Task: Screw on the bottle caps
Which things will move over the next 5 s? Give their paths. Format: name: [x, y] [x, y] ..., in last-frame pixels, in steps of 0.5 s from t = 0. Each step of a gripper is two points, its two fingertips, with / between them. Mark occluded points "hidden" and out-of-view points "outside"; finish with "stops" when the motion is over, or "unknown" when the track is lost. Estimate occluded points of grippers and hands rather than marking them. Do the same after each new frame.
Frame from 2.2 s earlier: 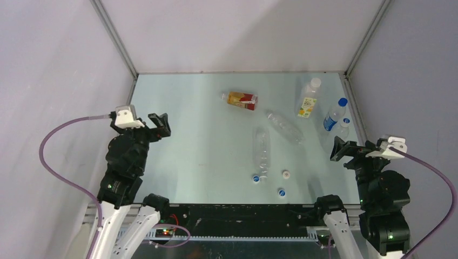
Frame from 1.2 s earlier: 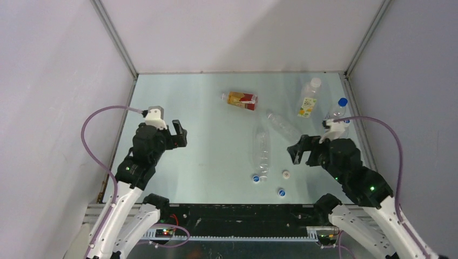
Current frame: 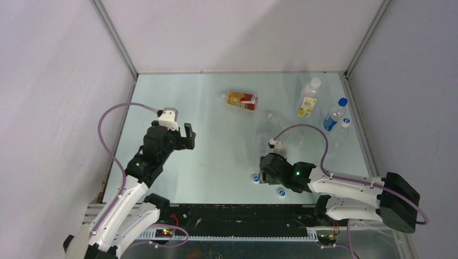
clear plastic bottle: [263, 151] [263, 152] [263, 153] [256, 147] [250, 141] [238, 150] [234, 156] [234, 156] [236, 148] [237, 142] [238, 141]
robot's left gripper: [174, 131]/[195, 133] [175, 132]/[196, 134] [177, 133]/[197, 135] [178, 133]/[199, 137] [193, 129]/[209, 145] [213, 132]/[218, 155] [227, 144]/[228, 168] [232, 151]/[233, 167] [229, 144]/[235, 158] [232, 137]/[240, 151] [235, 138]/[243, 151]
robot's right gripper: [260, 176]/[272, 175] [261, 178]/[271, 177] [263, 175]/[273, 174] [266, 176]/[272, 175] [265, 162]/[271, 159] [263, 166]/[267, 160] [260, 168]/[262, 161] [261, 167]/[263, 159] [259, 152]/[273, 135] [255, 131]/[271, 126] [255, 123]/[261, 122]

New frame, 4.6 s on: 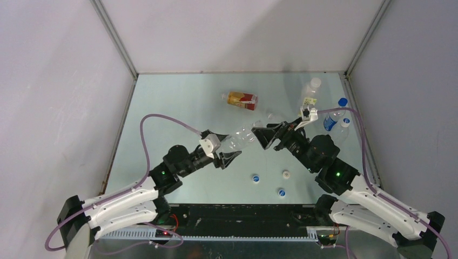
clear plastic bottle: [237, 140] [238, 141] [238, 142] [238, 146] [230, 140] [208, 129] [192, 128] [194, 132] [194, 133] [195, 134] [198, 135]
robot's left gripper: [233, 137]/[241, 151] [236, 139]/[244, 151] [239, 136]/[249, 153] [243, 141]/[250, 153] [234, 134]/[243, 145] [205, 120]/[218, 126] [187, 121]/[201, 126] [187, 125]/[201, 130] [188, 125]/[202, 130] [190, 126]/[203, 131] [192, 128]/[205, 133]
robot's right gripper: [253, 128]/[267, 124] [256, 122]/[258, 122] [255, 125]/[257, 124] [252, 129]/[255, 128] [254, 131]/[270, 126] [267, 144]/[287, 142] [264, 156]/[284, 155] [254, 177]/[269, 173] [252, 181]/[262, 179] [252, 182]/[261, 179] [252, 180]/[258, 179]

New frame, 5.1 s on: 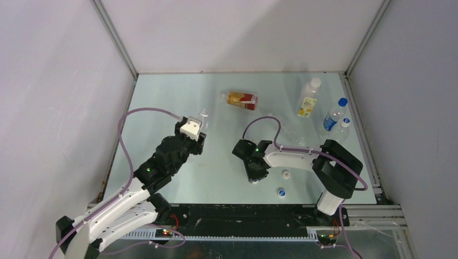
clear plastic bottle: [198, 135] [204, 138] [210, 142] [216, 150] [220, 155] [223, 156] [223, 157] [221, 161] [220, 163] [221, 159] [219, 153]
blue and white bottle cap: [255, 180] hidden hidden [254, 152] [251, 152] [250, 151] [248, 152] [247, 155] [246, 156] [244, 152] [239, 145]
robot's left gripper: [192, 128]/[205, 134] [200, 132]/[211, 139] [208, 133]/[218, 143] [222, 143]/[226, 156] [226, 149]/[227, 163] [227, 151]/[228, 166] [227, 151]/[228, 166] [228, 156]/[228, 170] [228, 159]/[228, 173] [226, 153]/[228, 167] [224, 146]/[229, 160]
robot's right gripper: [253, 180]/[257, 179] [250, 169]/[256, 168] [259, 145]/[263, 143] [256, 151]/[258, 145] [251, 155]/[250, 148] [248, 153]/[247, 146] [247, 155]/[246, 148] [248, 158]/[246, 151] [247, 160]/[245, 153] [244, 155]/[244, 149] [239, 148]/[242, 144]

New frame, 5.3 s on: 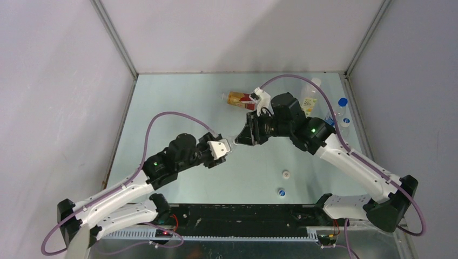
clear plastic bottle: [218, 149] [218, 147] [218, 146] [221, 146] [226, 150] [230, 155] [231, 155] [231, 156] [229, 156] [226, 155] [223, 151]
blue and white bottle cap: [237, 141] hidden hidden hidden [244, 136] [248, 142] [249, 143] [249, 143] [247, 143] [244, 143] [241, 140]
robot's left gripper: [222, 140]/[228, 153] [219, 138]/[226, 151] [222, 137]/[229, 150] [224, 135]/[232, 147] [230, 143]/[236, 156] [234, 149]/[239, 162] [236, 148]/[240, 162] [236, 149]/[240, 163] [234, 151]/[238, 165] [231, 148]/[236, 162] [225, 142]/[233, 155]
robot's right gripper: [236, 141]/[240, 138] [236, 139]/[240, 139] [235, 137]/[242, 137] [238, 134]/[252, 131] [251, 143]/[260, 123] [252, 146]/[255, 132] [249, 148]/[251, 136] [249, 146]/[249, 139] [249, 149]/[249, 142] [245, 147]/[246, 140] [241, 143]/[245, 140]

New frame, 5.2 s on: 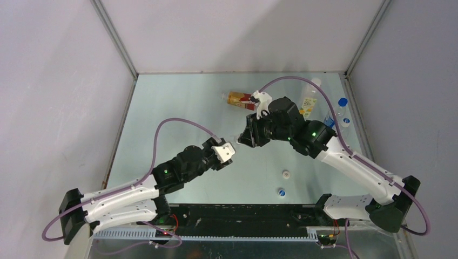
clear plastic bottle: [222, 150] [223, 149] [227, 154] [230, 157] [230, 157] [229, 153] [228, 148] [227, 146] [228, 149] [234, 158] [235, 159]
blue and white bottle cap: [240, 140] [239, 135] [245, 143] [248, 147] [249, 148] [247, 145] [246, 140] [246, 137] [247, 141] [253, 151] [255, 153]
robot's left gripper: [224, 140]/[232, 153] [223, 141]/[231, 152] [231, 148]/[237, 162] [236, 152]/[240, 166] [236, 151]/[240, 166] [235, 149]/[239, 163] [228, 138]/[235, 151] [230, 135]/[237, 148] [230, 141]/[236, 154] [239, 151]/[241, 166] [240, 154]/[241, 168]
robot's right gripper: [240, 140]/[244, 137] [243, 147]/[255, 129] [250, 147]/[256, 130] [249, 152]/[251, 136] [249, 154]/[249, 142] [248, 150]/[249, 143] [245, 140]/[249, 139] [247, 135]/[257, 133] [254, 147]/[262, 133] [262, 162]/[260, 144] [258, 162]/[256, 147]

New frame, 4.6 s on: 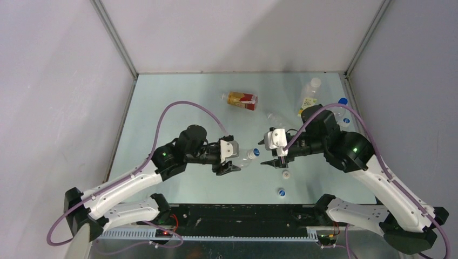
clear plastic bottle: [235, 160] [235, 158] [229, 153] [226, 150] [225, 148] [231, 155] [235, 160] [235, 161] [233, 155] [226, 147] [227, 146]
blue and white bottle cap: [255, 153] [254, 153] [247, 149] [243, 145] [243, 143] [250, 151] [254, 156] [255, 158] [252, 152] [244, 142] [246, 144]
robot's left gripper: [239, 154]/[241, 168] [240, 154]/[241, 169] [236, 151]/[238, 165] [220, 143]/[225, 156] [221, 139]/[227, 152] [234, 150]/[236, 164] [237, 154]/[238, 169] [238, 155]/[239, 169] [234, 150]/[236, 165] [223, 137]/[229, 150] [225, 139]/[230, 152]
robot's right gripper: [261, 162]/[258, 145] [257, 160]/[255, 149] [250, 153]/[251, 146] [240, 146]/[244, 147] [251, 135]/[260, 129] [262, 162]/[265, 136] [258, 166]/[257, 148] [255, 165]/[253, 152] [250, 156]/[251, 149] [242, 142]/[246, 142] [248, 148]/[257, 132]

